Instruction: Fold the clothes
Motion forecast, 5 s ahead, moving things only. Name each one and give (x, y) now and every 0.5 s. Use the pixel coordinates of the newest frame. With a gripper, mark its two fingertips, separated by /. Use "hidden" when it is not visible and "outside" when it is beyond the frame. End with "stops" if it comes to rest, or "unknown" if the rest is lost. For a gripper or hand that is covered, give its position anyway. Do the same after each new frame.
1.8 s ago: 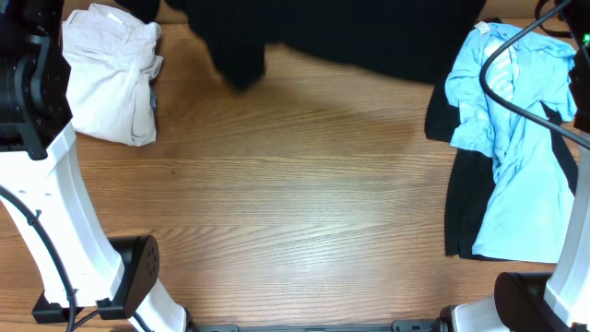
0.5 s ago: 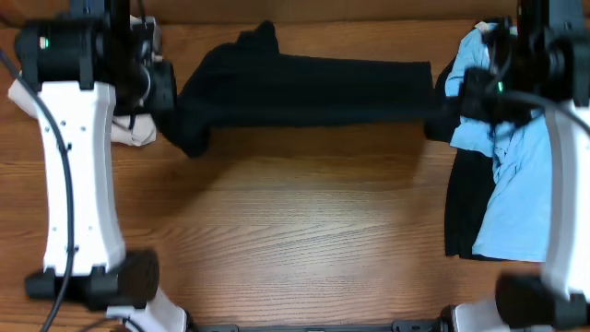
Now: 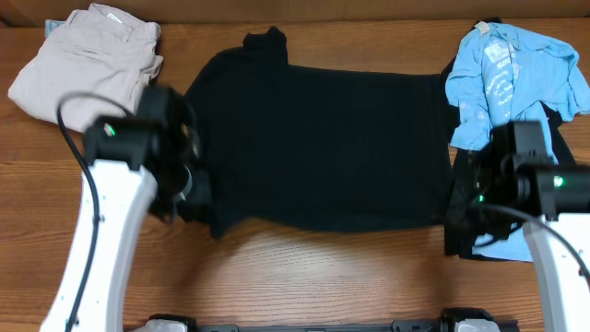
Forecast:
black t-shirt: (313, 142) (313, 146) (312, 144) (310, 135) (309, 133) (309, 133) (309, 133) (309, 133) (293, 140) (280, 147) (280, 148)
robot's left gripper: (205, 210)/(205, 210) (215, 240)/(215, 240) (207, 180)/(207, 180) (213, 134)/(213, 134) (202, 127)/(229, 115) (175, 126)/(224, 116) (183, 208)/(227, 194) (191, 210)/(231, 194) (181, 203)/(193, 199) (167, 220)/(173, 217) (177, 224)/(177, 224)
robot's right gripper: (448, 221)/(448, 221) (447, 235)/(447, 235) (442, 198)/(442, 198) (432, 152)/(432, 152) (416, 138)/(438, 149) (416, 146)/(448, 163) (411, 181)/(443, 198) (413, 180)/(445, 197) (413, 180)/(446, 197) (406, 194)/(433, 207) (404, 201)/(410, 203)

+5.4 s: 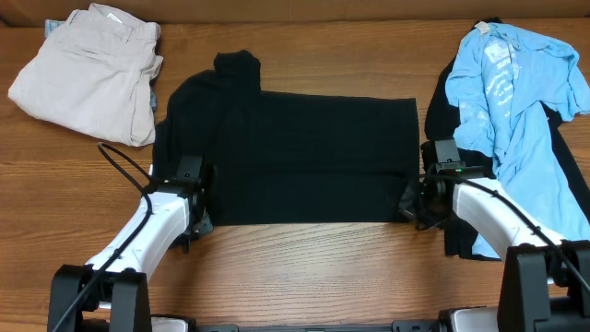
black t-shirt: (278, 153) (290, 171) (290, 171) (290, 171) (290, 171) (290, 171) (290, 171) (288, 158) (286, 151) stops
robot's left gripper: (179, 235)/(180, 235) (175, 251)/(188, 247) (173, 137)/(222, 131) (211, 37)/(254, 43) (212, 75)/(243, 72) (217, 79)/(236, 73) (226, 67)/(227, 67) (214, 25)/(214, 25) (204, 24)/(204, 24) (204, 33)/(204, 33) (204, 39)/(204, 39)
robot's right gripper: (410, 213)/(410, 214) (434, 225)/(434, 225) (434, 136)/(469, 149) (399, 121)/(435, 126) (401, 122)/(436, 126) (404, 122)/(438, 126) (407, 118)/(437, 122) (398, 96)/(424, 99) (396, 104)/(416, 107) (404, 98)/(424, 101) (411, 98)/(423, 100)

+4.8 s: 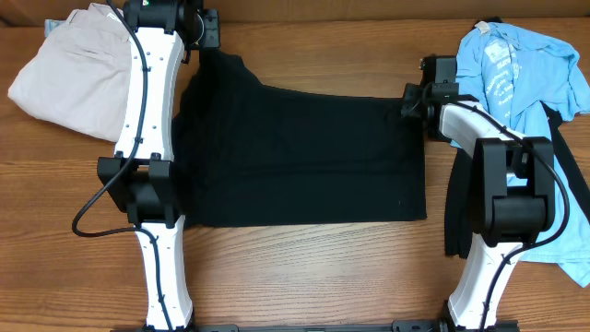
black t-shirt: (286, 153) (286, 153) (286, 152) (284, 157) (283, 162) (281, 170) (283, 175) stops
robot's left gripper: (204, 36)/(204, 36) (204, 40)/(204, 40) (202, 40)/(202, 40) (199, 56)/(199, 56) (188, 92)/(188, 92) (191, 135)/(192, 135) (183, 160)/(183, 160) (165, 187)/(194, 190) (164, 153)/(196, 155) (153, 72)/(192, 73) (150, 68)/(190, 69)
robot's right gripper: (410, 98)/(429, 101) (411, 99)/(417, 100) (417, 97)/(417, 97) (419, 97)/(419, 97) (425, 113)/(425, 113) (419, 142)/(420, 143) (418, 155)/(419, 155) (417, 173)/(423, 175) (409, 174)/(438, 183) (409, 174)/(418, 176) (428, 181)/(429, 181)

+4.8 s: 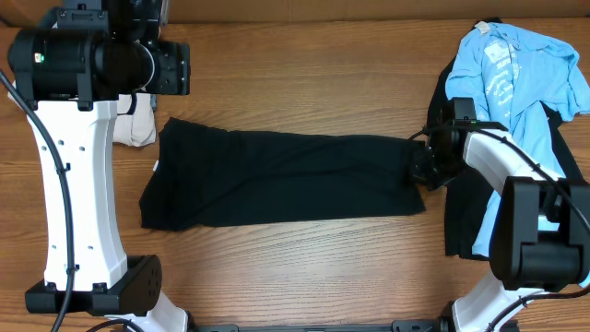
black t-shirt: (279, 176) (284, 177) (287, 178) (278, 178) (278, 178) (278, 178) (278, 178) (278, 178) (273, 180) (251, 177) (265, 176)
robot's left gripper: (150, 70)/(190, 71) (150, 68)/(190, 69) (149, 68)/(191, 69) (149, 69)/(191, 70) (152, 99)/(192, 99) (183, 147)/(218, 149) (197, 185)/(235, 188) (191, 183)/(232, 184) (211, 188)/(212, 188) (188, 162)/(189, 162) (245, 147)/(247, 147)
robot's right gripper: (411, 180)/(411, 180) (445, 161)/(445, 162) (363, 156)/(363, 156) (295, 179)/(324, 173) (331, 137)/(372, 138) (363, 125)/(406, 131) (363, 125)/(407, 131) (363, 125)/(407, 131) (369, 125)/(400, 129) (373, 124)/(382, 125) (401, 121)/(409, 123)

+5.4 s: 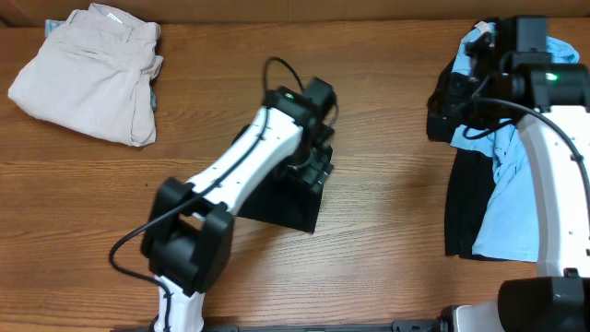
black t-shirt: (278, 176) (277, 176) (277, 175) (277, 175) (267, 165) (220, 120) (144, 81) (59, 62) (32, 55) (35, 58) (63, 70)
robot's left gripper: (285, 171)/(317, 188) (292, 160)/(330, 182) (295, 163)/(329, 187) (300, 172)/(318, 184) (306, 180)/(308, 181) (247, 109)/(249, 110) (124, 40)/(127, 40) (44, 16)/(46, 17) outside (14, 25)/(17, 27) (87, 46)/(129, 64)
robot's right gripper: (432, 106)/(451, 112) (436, 107)/(464, 116) (434, 108)/(466, 118) (434, 108)/(466, 117) (434, 107)/(466, 117) (434, 106)/(466, 115) (433, 106)/(466, 115) (431, 107)/(464, 117) (432, 96)/(464, 106) (431, 98)/(463, 108) (431, 101)/(462, 111)

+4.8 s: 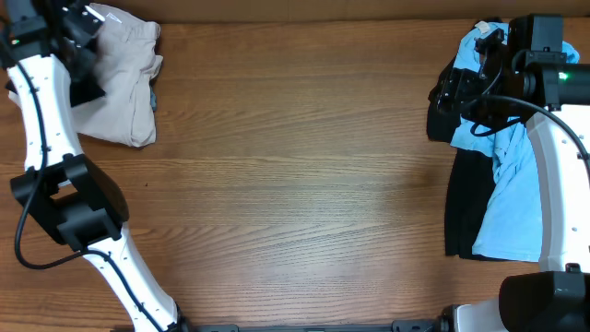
black t-shirt: (53, 70) (74, 69) (81, 66) stops
robot's left gripper: (63, 49)/(68, 52) (105, 49)/(150, 50) (35, 0)/outside (44, 43)/(90, 32) (77, 69)/(117, 60) (16, 5)/outside outside (3, 22)/(74, 14) (11, 35)/(80, 27) stops
robot's right gripper: (431, 99)/(463, 109) (431, 102)/(462, 112) (432, 101)/(462, 109) (432, 101)/(463, 108) (431, 101)/(464, 108) (473, 65)/(530, 75) (524, 114)/outside (534, 105)/outside (527, 105)/outside (431, 160)/(486, 144) (418, 185)/(462, 179)

